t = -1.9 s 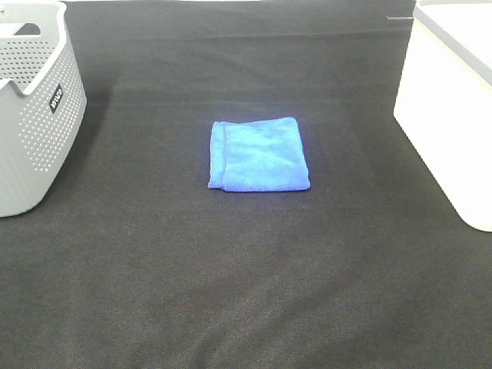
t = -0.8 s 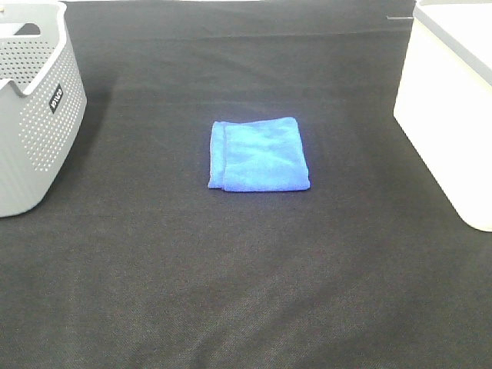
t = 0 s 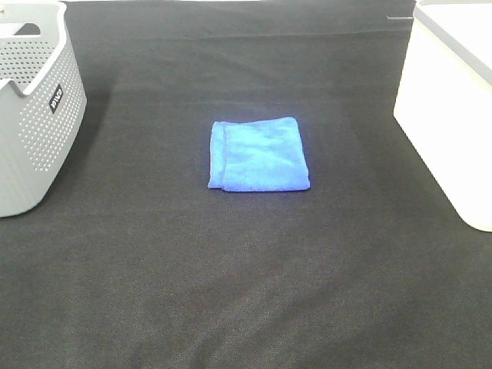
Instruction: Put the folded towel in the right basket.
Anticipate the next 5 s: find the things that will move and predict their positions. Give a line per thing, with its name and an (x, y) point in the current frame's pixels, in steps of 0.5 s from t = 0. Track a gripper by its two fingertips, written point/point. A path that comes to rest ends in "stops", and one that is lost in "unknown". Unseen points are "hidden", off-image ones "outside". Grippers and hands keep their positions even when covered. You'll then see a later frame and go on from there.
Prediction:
black robot gripper: outside outside outside outside outside outside (411, 22)/(489, 45) (325, 49)/(387, 73) (310, 82)/(364, 105) (300, 115)/(347, 137) (296, 128)/(339, 150)

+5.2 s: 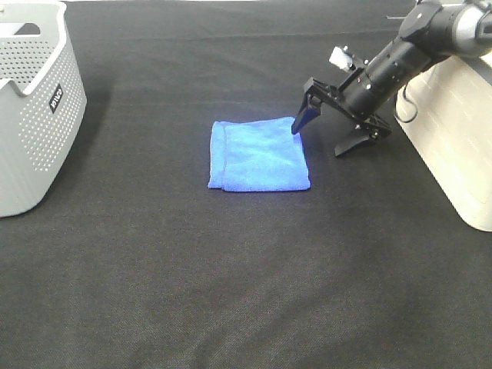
folded blue towel: (258, 155) (256, 155) (234, 155) (242, 137) (296, 37) (473, 9) (490, 57) hidden hidden hidden hidden
black robot gripper: (294, 132)/(336, 155) (249, 138)/(299, 150) (234, 147)/(254, 149) (239, 124)/(259, 123) (292, 20)/(306, 20) outside outside outside outside outside outside

